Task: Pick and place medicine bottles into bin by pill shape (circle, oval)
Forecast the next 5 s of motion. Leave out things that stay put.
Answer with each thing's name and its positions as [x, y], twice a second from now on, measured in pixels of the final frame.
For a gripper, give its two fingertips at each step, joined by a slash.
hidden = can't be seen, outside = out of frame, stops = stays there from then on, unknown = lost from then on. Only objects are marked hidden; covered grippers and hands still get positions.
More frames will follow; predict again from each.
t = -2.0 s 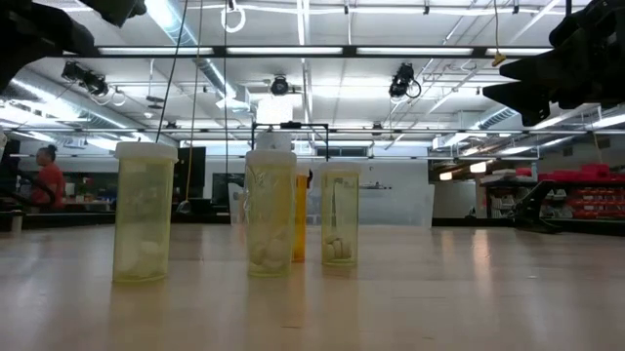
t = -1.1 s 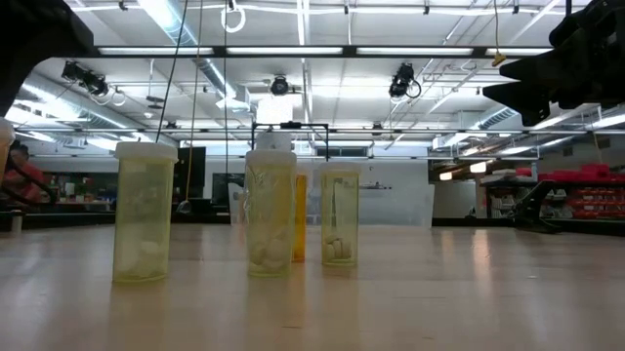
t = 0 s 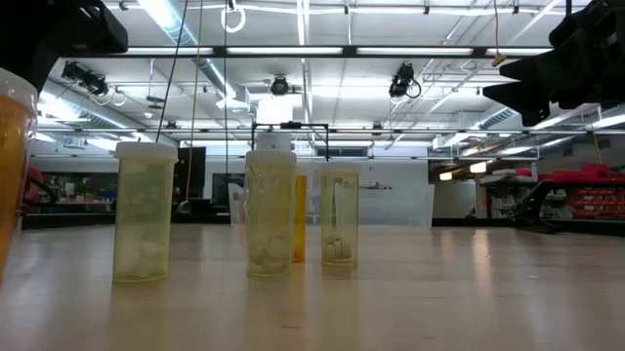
short orange pill bottle: hidden hidden [61, 131] [148, 145] [198, 157] [253, 171] [266, 169] [284, 155] [308, 151] [310, 174] [310, 190]
robot's left gripper: outside outside [101, 103]/[51, 82] [173, 123]/[145, 112] [213, 138]/[195, 130] [263, 153]/[254, 152] [276, 163]/[273, 165] [284, 145]/[285, 146] [307, 136]/[313, 138] [308, 162]/[314, 163] [309, 174]/[315, 176]

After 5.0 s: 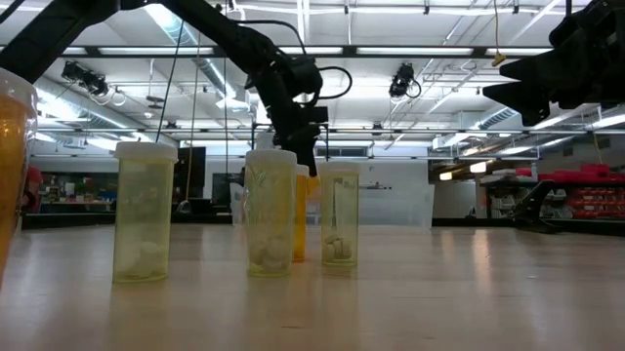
short orange pill bottle: [310, 190] [309, 200] [308, 201] [307, 201] [306, 202] [304, 208] stops
robot's left gripper: [309, 174]/[315, 176] [305, 185]/[312, 186] [298, 187]/[306, 188] [301, 185]/[310, 186] [299, 188]/[308, 188] [298, 197]/[307, 198] [297, 199]/[308, 201] [302, 172]/[312, 173] [292, 162]/[297, 156] [282, 146]/[275, 135] [288, 141]/[276, 129]

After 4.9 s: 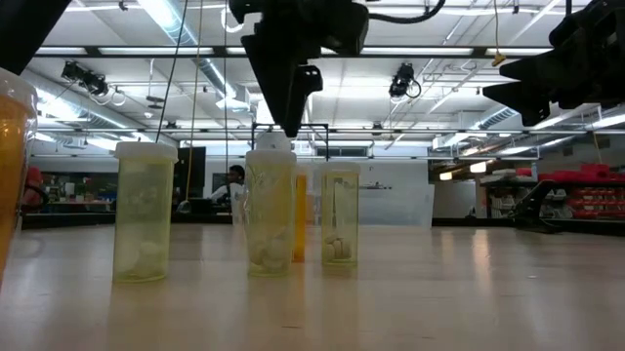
yellow pill bottle: [144, 212] [144, 212] [144, 212] [144, 212] [144, 212] [144, 212] [144, 212] [144, 211] [161, 194] [211, 165] [288, 172]
robot's left gripper: [290, 137]/[279, 124] [222, 201]/[199, 198] [126, 188]/[88, 189] [108, 161]/[68, 156] [139, 165]/[72, 148] [168, 163]/[113, 147] [180, 180]/[129, 171] [175, 185]/[139, 181] [166, 187]/[135, 186] [239, 147]/[222, 144] [302, 162]/[295, 163]

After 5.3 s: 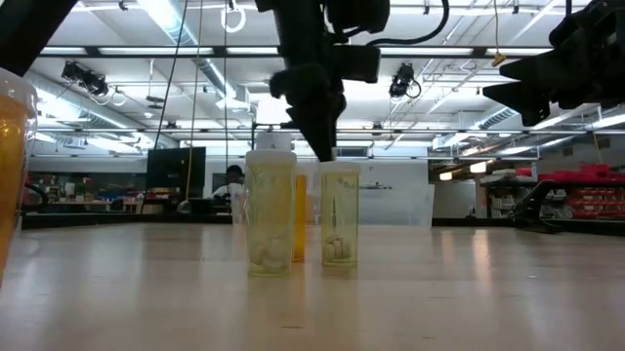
yellow pill bottle: [329, 175] [374, 159] [384, 137] [400, 100] [399, 117] [396, 138] [408, 143] [381, 174] [355, 193] [344, 197] [341, 201]
robot's left gripper: [332, 163]/[328, 164] [375, 147]/[376, 150] [380, 126]/[384, 128] [392, 94]/[399, 94] [407, 106]/[414, 106] [387, 148]/[394, 146] [402, 136]/[409, 134] [379, 175]/[386, 175] [358, 189]/[364, 190] [346, 195]/[352, 196] [347, 201]/[352, 202]

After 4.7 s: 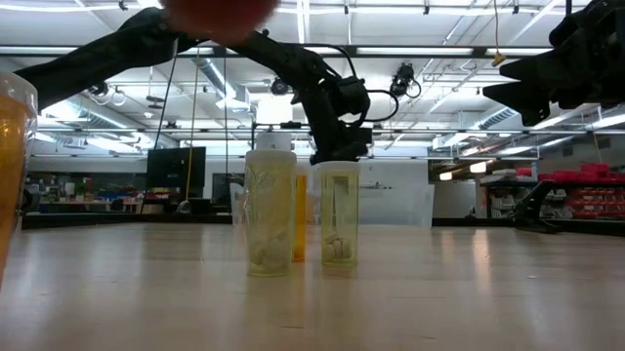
robot's left gripper: [347, 197]/[352, 198] [349, 200]/[354, 201] [349, 200]/[355, 201] [355, 190]/[363, 192] [391, 180]/[389, 184] [400, 189]/[397, 197] [413, 191]/[413, 201] [411, 191]/[415, 199] [412, 192]/[414, 197] [416, 193]/[418, 196] [419, 194]/[419, 195]

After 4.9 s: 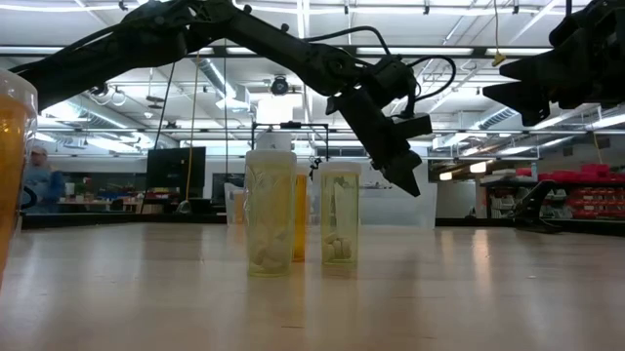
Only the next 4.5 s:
robot's left gripper: [419, 194]/[419, 195] [420, 194]/[420, 194] [424, 190]/[424, 190] [423, 188]/[423, 188] [420, 186]/[420, 186] [416, 185]/[417, 186] [415, 184]/[419, 186] [382, 173]/[383, 175] [331, 164]/[331, 165] [287, 174]/[287, 175]

